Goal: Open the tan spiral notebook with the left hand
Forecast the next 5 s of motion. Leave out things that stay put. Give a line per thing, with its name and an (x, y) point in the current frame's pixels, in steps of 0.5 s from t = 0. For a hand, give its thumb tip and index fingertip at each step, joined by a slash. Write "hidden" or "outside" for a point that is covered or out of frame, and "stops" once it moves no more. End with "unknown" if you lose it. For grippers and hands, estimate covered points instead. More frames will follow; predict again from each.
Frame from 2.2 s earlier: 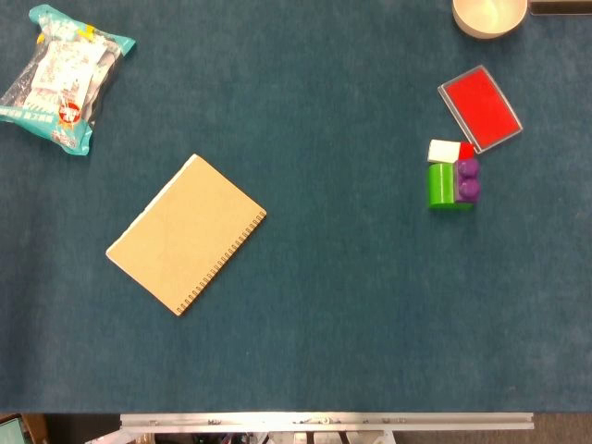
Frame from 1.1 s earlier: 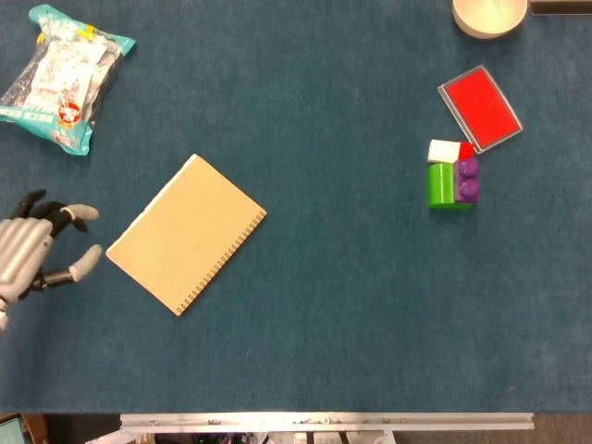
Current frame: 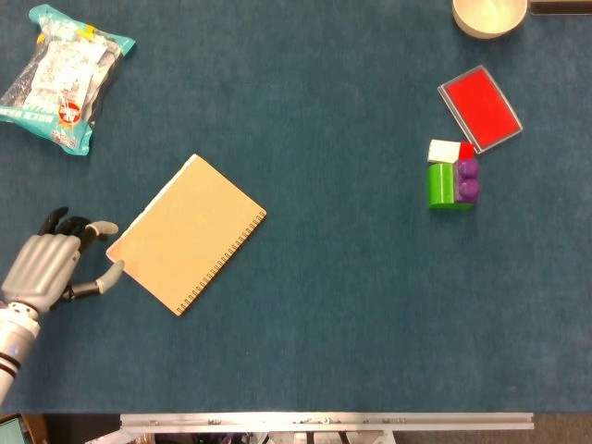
tan spiral notebook: (187, 234) (187, 234) (216, 236) (221, 236) (221, 236) (221, 236) (221, 236) (221, 236) (201, 235) (185, 235) (185, 235)
five-fingered robot hand: (121, 264)/(117, 229) (123, 274)/(117, 241) (158, 300)/(156, 265) (164, 264)/(166, 211) (237, 276)/(254, 226) (283, 279)/(299, 237) (295, 272)/(304, 233) (287, 257)/(290, 221) (259, 240)/(256, 204) (234, 231)/(232, 195) (170, 231)/(213, 198)

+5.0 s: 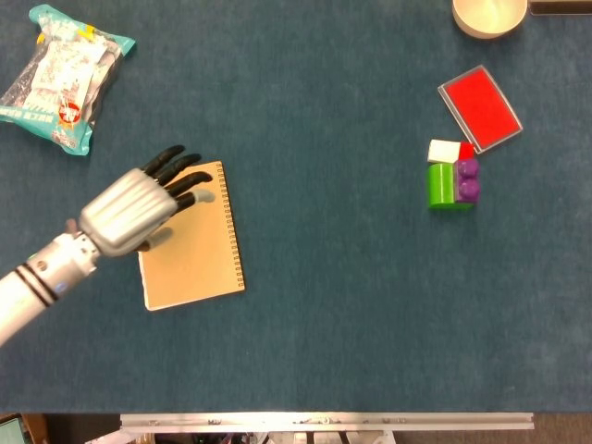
tan spiral notebook: (185, 235) (185, 235) (185, 235) (185, 235) (188, 235) (192, 234) (198, 234) (216, 233) (237, 232) (248, 232) (247, 234)
five-fingered robot hand: (170, 231)/(213, 198) (139, 239)/(179, 207) (128, 241)/(167, 210) (131, 242)/(170, 212) (139, 243)/(178, 214) (144, 244)/(184, 215) (150, 245)/(190, 215) (170, 249)/(207, 217) (198, 248)/(228, 224) (218, 246)/(239, 234) (221, 246)/(235, 243)

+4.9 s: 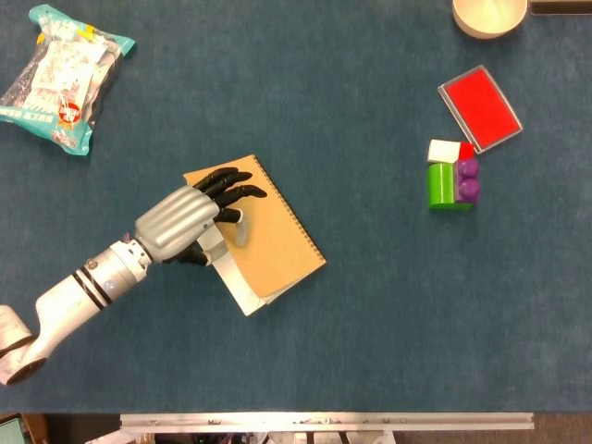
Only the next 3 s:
tan spiral notebook: (252, 234) (228, 234) (162, 217) (160, 225) (186, 238) (214, 250) (227, 251)
five-fingered robot hand: (227, 247)/(240, 243) (197, 243)/(211, 241) (125, 223)/(139, 218) (163, 218)/(175, 218) (227, 232)/(239, 236) (268, 254)/(296, 246) (289, 262)/(328, 206)

